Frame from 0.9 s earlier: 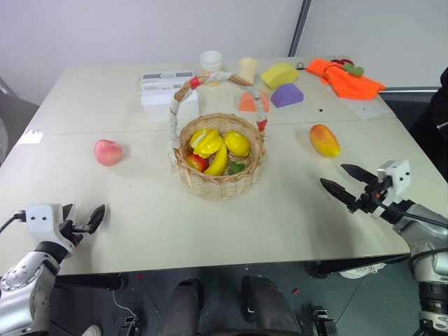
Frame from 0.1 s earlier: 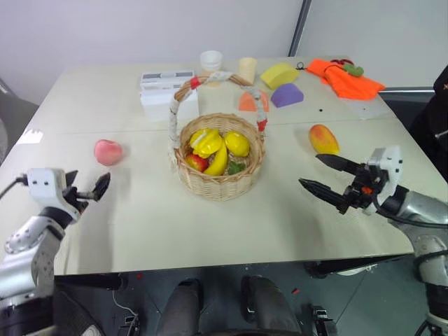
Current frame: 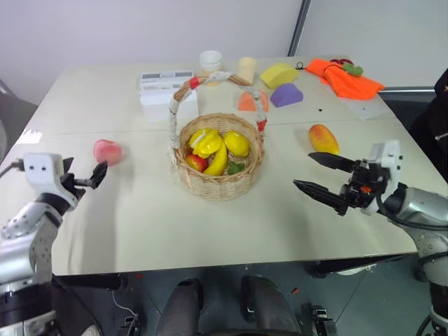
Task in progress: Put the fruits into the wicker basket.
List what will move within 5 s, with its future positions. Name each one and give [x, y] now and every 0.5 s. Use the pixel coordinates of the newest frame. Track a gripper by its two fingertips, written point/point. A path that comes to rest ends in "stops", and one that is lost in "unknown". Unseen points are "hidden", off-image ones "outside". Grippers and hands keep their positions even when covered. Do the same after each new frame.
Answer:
pink peach: [108, 152] [106, 151] [105, 151] [131, 147] [202, 159] [230, 161] [234, 165] [232, 167] [230, 169] [230, 169] [240, 163]
orange-yellow mango: [324, 140] [324, 140] [324, 140] [324, 140] [324, 140] [324, 140] [303, 142] [256, 147] [209, 153] [209, 157] [220, 148]
wicker basket with handle: [218, 143] [218, 143] [218, 143] [218, 143] [218, 143] [218, 143] [218, 143] [218, 143] [218, 143] [216, 142] [227, 133]
left gripper: [74, 158]/[107, 161] [82, 152]/[110, 156] [90, 146]/[112, 151] [119, 134]/[140, 146] [190, 132]/[211, 155] [203, 142]/[222, 170] [195, 149]/[213, 178] [176, 150]/[195, 177] [158, 152]/[177, 176] [163, 147]/[183, 173] [164, 148]/[184, 171]
right gripper: [307, 155]/[293, 181] [287, 146]/[273, 178] [267, 137]/[253, 175] [273, 123]/[256, 160] [299, 119]/[275, 144] [318, 127]/[298, 141] [310, 133]/[290, 146] [269, 130]/[248, 151] [228, 127]/[206, 155] [247, 122]/[232, 138] [271, 119]/[261, 122]

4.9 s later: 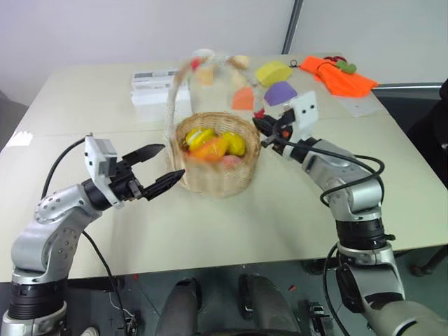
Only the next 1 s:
pink peach: [230, 165] [279, 153] [329, 140]
orange-yellow mango: [209, 150] [263, 136] [316, 121]
wicker basket with handle: [216, 136] [273, 123] [330, 110]
left gripper: [166, 146]/[186, 170] [156, 156]/[177, 176] [146, 166]/[169, 181]
right gripper: [260, 116]/[252, 118] [315, 134]/[299, 139] [369, 152]/[346, 160]

